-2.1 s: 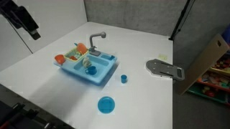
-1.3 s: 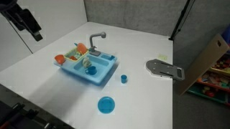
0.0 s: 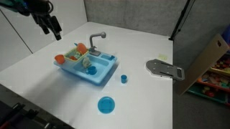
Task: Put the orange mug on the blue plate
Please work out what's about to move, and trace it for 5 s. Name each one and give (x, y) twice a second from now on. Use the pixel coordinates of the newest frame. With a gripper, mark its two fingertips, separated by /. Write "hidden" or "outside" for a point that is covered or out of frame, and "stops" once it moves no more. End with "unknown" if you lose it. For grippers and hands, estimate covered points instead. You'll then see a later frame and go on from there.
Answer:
orange mug: (60, 59) (60, 59) (60, 59) (60, 59) (60, 59) (60, 59) (60, 59) (60, 59) (60, 58) (62, 56) (63, 53)
gripper: (59, 39)/(48, 34) (54, 43)/(42, 39) (57, 48)/(44, 47) (61, 54)/(49, 54) (61, 55)/(48, 55) (62, 56)/(49, 56) (65, 54)/(53, 55) (66, 57)/(54, 58) (66, 58)/(55, 59) (65, 58)/(57, 58) (69, 51)/(61, 52)

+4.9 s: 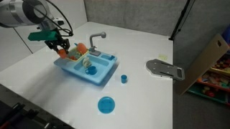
orange mug: (63, 54) (64, 50) (66, 47) (74, 50) (84, 58) (94, 68) (101, 74) (106, 79) (106, 80) (106, 86) (106, 93)
gripper: (68, 53)/(60, 54) (69, 47)/(60, 47) (70, 44)/(61, 44) (80, 50)/(71, 48) (92, 59)/(83, 55) (102, 70)/(93, 65) (108, 77)/(100, 71) (112, 82)/(104, 76) (111, 81)/(104, 75) (110, 88)/(104, 82) (111, 95)/(104, 89)

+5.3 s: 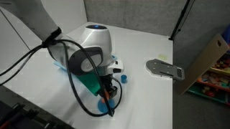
orange mug: (106, 96) (106, 99) (105, 102) (105, 104) (106, 103) stops
gripper: (111, 97)/(104, 91) (111, 103)/(105, 96) (110, 105)/(104, 99) (110, 106)/(103, 100) (112, 105)/(102, 96) (112, 96)/(102, 88) (108, 85)/(98, 78) (100, 76)/(90, 70) (90, 67)/(78, 61) (76, 55)/(64, 50) (63, 38)/(50, 34)

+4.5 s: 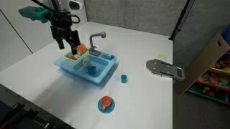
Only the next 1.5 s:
gripper: (75, 54)/(63, 50) (62, 36)/(49, 33) (50, 19)/(37, 17) (50, 18)/(33, 16)

